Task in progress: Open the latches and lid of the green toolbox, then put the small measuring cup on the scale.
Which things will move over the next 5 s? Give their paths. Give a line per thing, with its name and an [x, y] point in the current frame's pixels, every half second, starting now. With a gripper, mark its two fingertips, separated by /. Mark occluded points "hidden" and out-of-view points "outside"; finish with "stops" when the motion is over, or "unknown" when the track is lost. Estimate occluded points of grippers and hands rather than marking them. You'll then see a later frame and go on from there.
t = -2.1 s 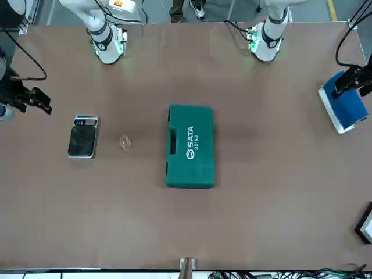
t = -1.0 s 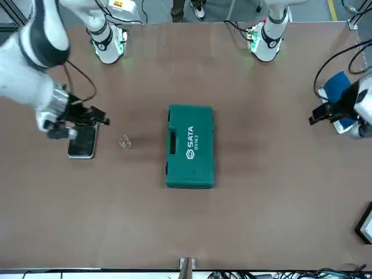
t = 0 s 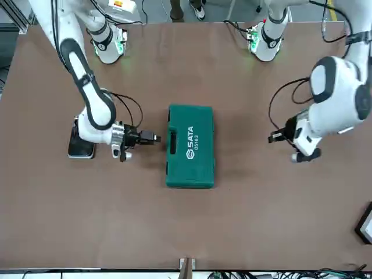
left gripper: [160, 142]/[161, 138] [165, 144]/[166, 138] [170, 144]/[170, 139] [173, 143]/[173, 139] [174, 144]/[174, 141] [174, 146]/[174, 142] [174, 147]/[174, 144] [176, 146]/[176, 143] [180, 143]/[181, 140] [187, 136]/[188, 133] [193, 130]/[195, 127]
right gripper: [269, 142]/[269, 138] [255, 147]/[255, 143] [245, 151]/[244, 147] [239, 153]/[239, 149] [236, 153]/[235, 149] [233, 151]/[232, 147] [230, 150]/[230, 146] [231, 148]/[230, 144] [230, 147]/[229, 143] [230, 147]/[230, 143] [233, 146]/[233, 141]

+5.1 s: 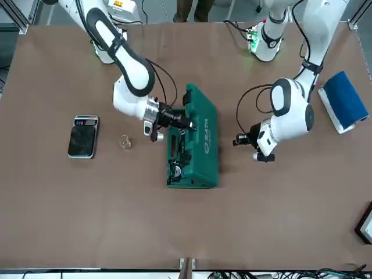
green toolbox: [194, 140] [195, 139] [195, 140] [203, 140] [208, 141] [209, 141] [210, 142] [211, 143] stops
left gripper: [195, 129]/[196, 126] [205, 122]/[206, 119] [213, 119]/[214, 115] [219, 117]/[221, 114] [216, 126]/[218, 122] [204, 140]/[206, 136] [177, 143]/[179, 138] [135, 139]/[137, 133] [93, 124]/[95, 119] [70, 116]/[72, 111] [58, 117]/[60, 112]
right gripper: [234, 145]/[233, 141] [234, 145]/[233, 141] [232, 145]/[232, 141] [236, 143]/[236, 139] [240, 142]/[239, 138] [243, 143]/[242, 139] [246, 144]/[246, 140] [250, 145]/[249, 141] [252, 145]/[251, 141] [253, 145]/[253, 141] [256, 145]/[255, 141]

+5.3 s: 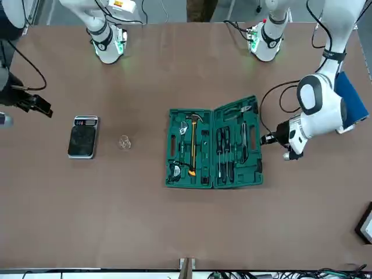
left gripper: [51, 117]/[53, 113] [76, 128]/[78, 123] [103, 137]/[105, 128] [119, 143]/[122, 135] [125, 146]/[129, 138] stops
right gripper: [257, 145]/[257, 141] [259, 147]/[258, 143] [259, 149]/[258, 145] [258, 150]/[257, 146] [258, 152]/[257, 148] [257, 154]/[257, 150] [259, 156]/[258, 151] [264, 158]/[263, 153] [295, 147]/[295, 143] [307, 137]/[306, 133] [317, 115]/[315, 110]

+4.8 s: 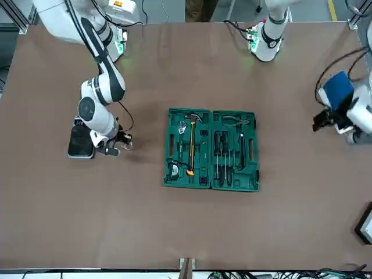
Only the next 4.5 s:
small clear measuring cup: [126, 144] [120, 142] [89, 136] [78, 137] [80, 142] stops
left gripper: [126, 148]/[131, 141] [120, 145]/[126, 139] [90, 140]/[95, 133] [78, 140]/[83, 134] [79, 145]/[84, 138] [80, 145]/[85, 138] [79, 146]/[85, 136] [73, 142]/[80, 129] [65, 133]/[71, 126] [56, 118]/[59, 112]
right gripper: [314, 131]/[313, 126] [329, 99]/[327, 95] [325, 102]/[324, 97] [321, 106]/[320, 101] [317, 110]/[316, 105] [317, 110]/[316, 105] [318, 110]/[316, 105] [318, 110]/[317, 105] [319, 110]/[317, 105] [321, 116]/[319, 110]

